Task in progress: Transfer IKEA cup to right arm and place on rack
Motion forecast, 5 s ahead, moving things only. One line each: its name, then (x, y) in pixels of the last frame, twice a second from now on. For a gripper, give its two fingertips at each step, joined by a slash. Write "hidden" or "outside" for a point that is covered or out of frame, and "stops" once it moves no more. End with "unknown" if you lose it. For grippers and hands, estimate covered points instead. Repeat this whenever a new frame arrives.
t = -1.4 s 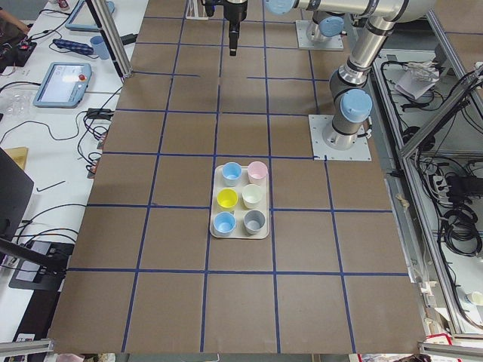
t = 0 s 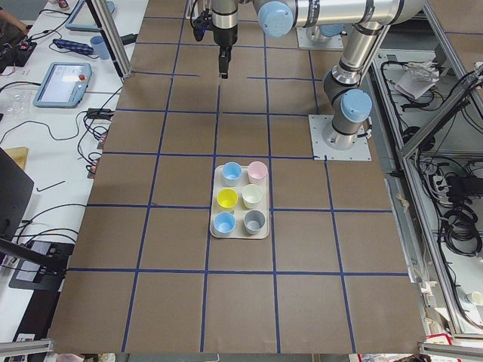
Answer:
robot's left gripper: (225, 78)/(228, 61) (231, 109)/(234, 91) (244, 152)/(245, 132) (251, 190)/(254, 169) (251, 219)/(254, 195) (247, 238)/(252, 214) (248, 244)/(253, 220) (250, 244)/(255, 222) (252, 237)/(255, 225) (255, 230)/(255, 229) (254, 228)/(255, 227)

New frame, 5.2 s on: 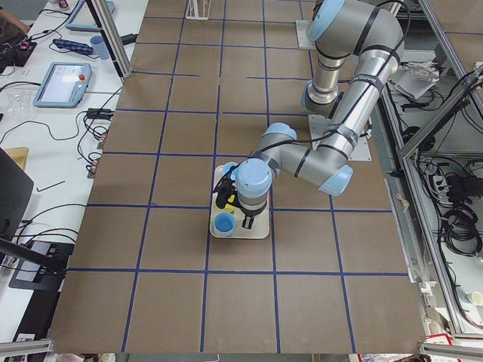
robot's left gripper: (252, 216)/(252, 215) (233, 152)/(233, 151) (219, 83)/(219, 82) (222, 49)/(222, 48) (232, 17)/(231, 16) outside outside outside stops

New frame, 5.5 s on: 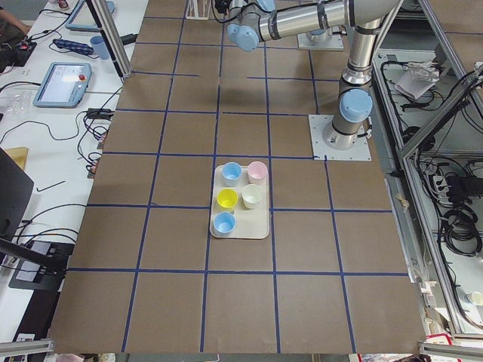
robot's left gripper: outside outside outside outside outside outside outside outside (238, 9)/outside (234, 50)/(233, 34) (220, 72)/(220, 54)

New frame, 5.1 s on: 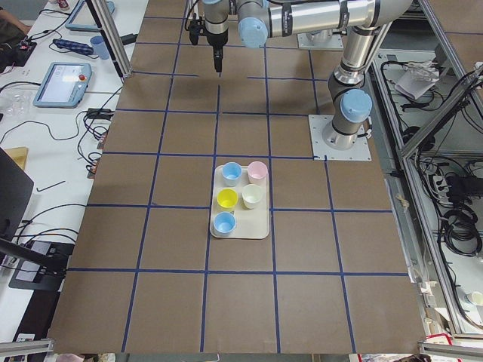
robot's left gripper: (218, 71)/(219, 54) (219, 58)/(221, 44) (219, 57)/(220, 41) (219, 54)/(220, 38) (220, 51)/(220, 34) (220, 52)/(221, 36) (222, 52)/(222, 36) (223, 54)/(224, 38) (226, 56)/(227, 41) stops

